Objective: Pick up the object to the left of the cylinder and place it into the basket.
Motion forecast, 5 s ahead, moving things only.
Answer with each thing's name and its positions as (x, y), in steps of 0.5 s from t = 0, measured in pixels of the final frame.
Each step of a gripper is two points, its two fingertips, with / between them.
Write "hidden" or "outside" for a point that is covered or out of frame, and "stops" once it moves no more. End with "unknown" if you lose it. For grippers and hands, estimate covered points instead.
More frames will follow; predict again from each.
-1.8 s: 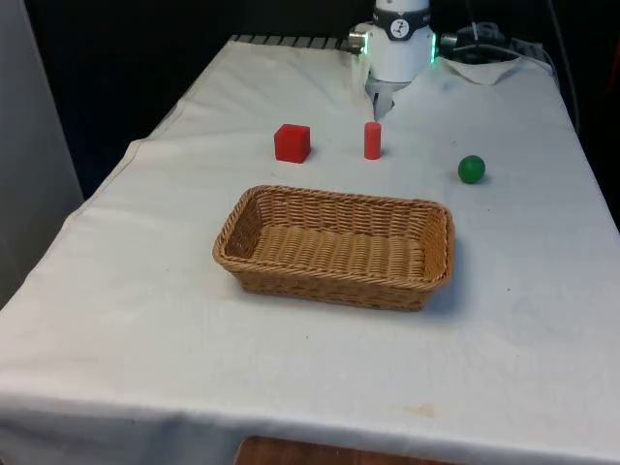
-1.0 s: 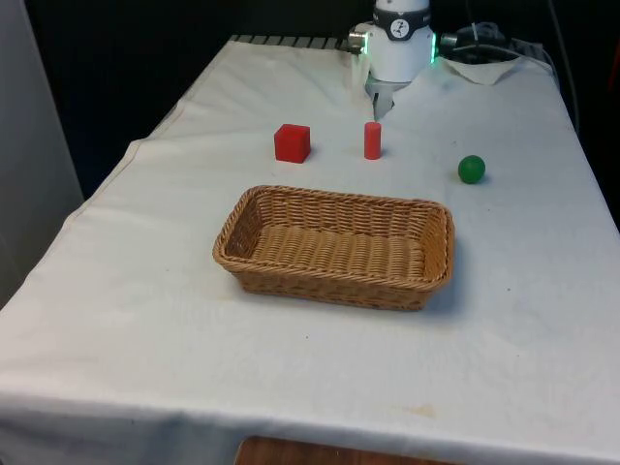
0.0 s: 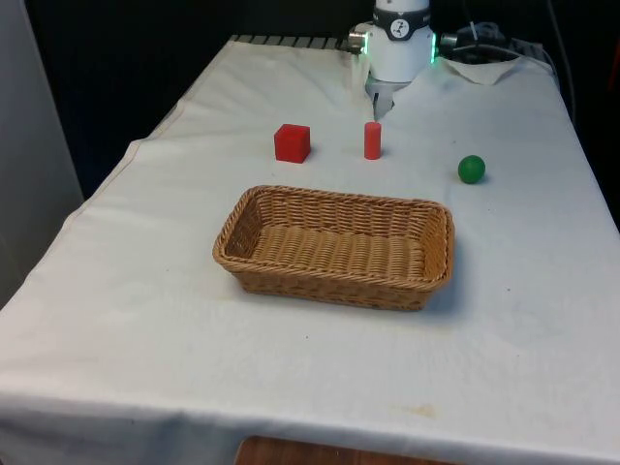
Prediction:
black robot gripper: outside outside outside (426, 15)/(495, 20) (431, 46)/(498, 52) (429, 80)/(493, 85) (432, 114)/(494, 117) (439, 137)/(500, 140) (439, 156)/(499, 159) (441, 167)/(491, 170) (448, 171)/(485, 173)

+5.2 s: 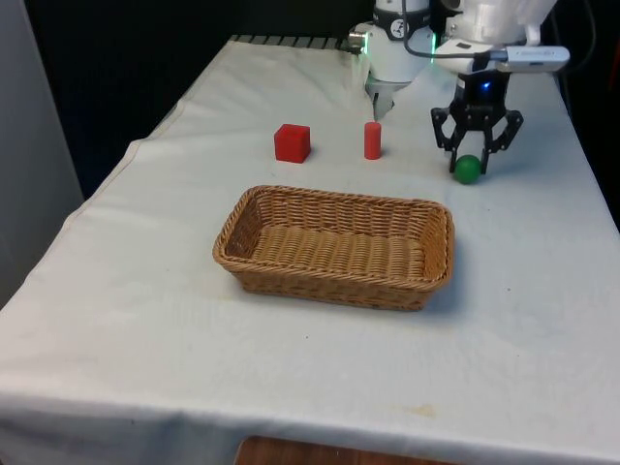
green ball: (467, 170) (473, 145) (474, 128) (469, 122) (458, 122) (429, 132) (391, 158) (361, 198) (335, 241) (338, 244) (301, 257)
black robot gripper: (451, 171)/(482, 173) (456, 148)/(490, 150) (457, 132)/(492, 133) (450, 126)/(488, 127) (438, 127)/(478, 128) (409, 136)/(449, 139) (371, 160)/(411, 165) (341, 199)/(380, 206) (316, 242)/(354, 250) (316, 239)/(358, 249) (303, 231)/(374, 244)

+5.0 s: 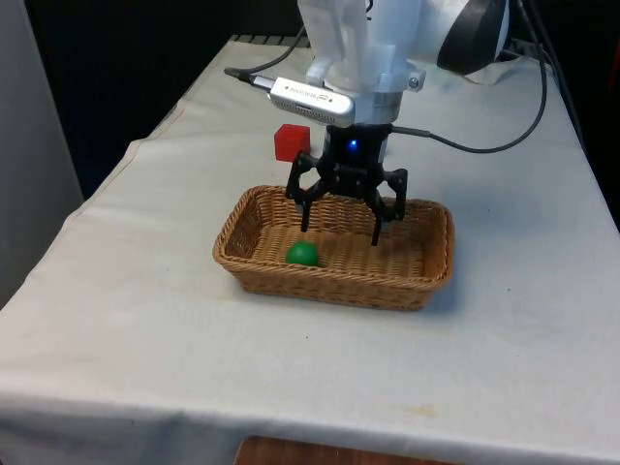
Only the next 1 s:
green ball: (301, 257) (312, 260) (322, 264)
black robot gripper: (303, 231)/(374, 244) (304, 198)/(378, 210) (305, 166)/(381, 176)

